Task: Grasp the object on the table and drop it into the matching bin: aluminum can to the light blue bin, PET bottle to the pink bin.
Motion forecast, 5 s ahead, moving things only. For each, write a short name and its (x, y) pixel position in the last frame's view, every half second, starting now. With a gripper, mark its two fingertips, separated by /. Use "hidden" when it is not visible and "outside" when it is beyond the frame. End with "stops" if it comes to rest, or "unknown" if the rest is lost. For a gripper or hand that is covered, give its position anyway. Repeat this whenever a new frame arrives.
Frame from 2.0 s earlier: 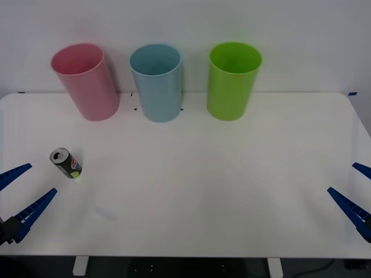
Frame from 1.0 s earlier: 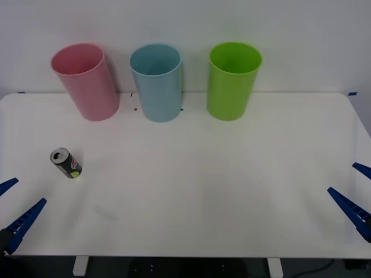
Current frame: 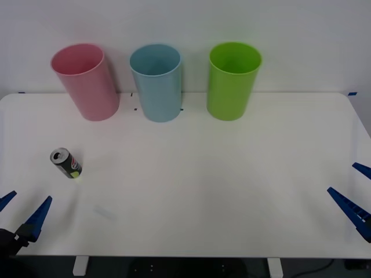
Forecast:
black aluminum soda can: (66, 163) (66, 163) (66, 163) (66, 163) (66, 163) (66, 163) (66, 163) (65, 162) (62, 157) (59, 152) (64, 138)
robot's left gripper: (47, 199)/(15, 194) (57, 193)/(23, 190) (67, 184)/(36, 183) (72, 176)/(40, 174) (76, 168)/(45, 166) (84, 161)/(54, 159) (87, 158)/(57, 156) (76, 158)/(65, 157) (72, 157)/(70, 157) (66, 148)/(64, 148) (66, 137)/(63, 136)

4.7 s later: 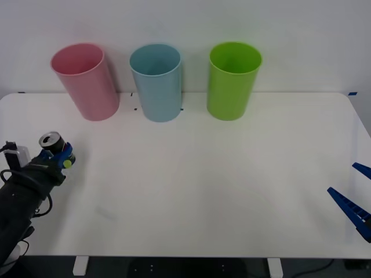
black aluminum soda can: (57, 150) (70, 127) (82, 105) (89, 76) (106, 51) (122, 31) (139, 23) (148, 24) (151, 24) hidden hidden
robot's left gripper: (65, 143)/(63, 143) (68, 129)/(66, 129) (92, 103)/(90, 102) (96, 67)/(94, 67) (114, 43)/(112, 43) (127, 24)/(124, 24) (145, 17)/(143, 17) (155, 17)/(152, 17) (157, 17)/(154, 17) (168, 18)/(143, 17) (171, 19)/(138, 18)

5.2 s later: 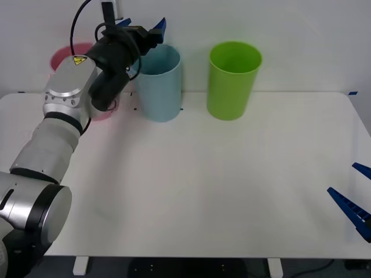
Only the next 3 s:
robot's left gripper: (163, 20)/(132, 20) (127, 30)/(98, 33) (109, 52)/(83, 53) (92, 87)/(67, 81) (67, 119)/(41, 104) (42, 149)/(13, 131) (31, 167)/(2, 149)

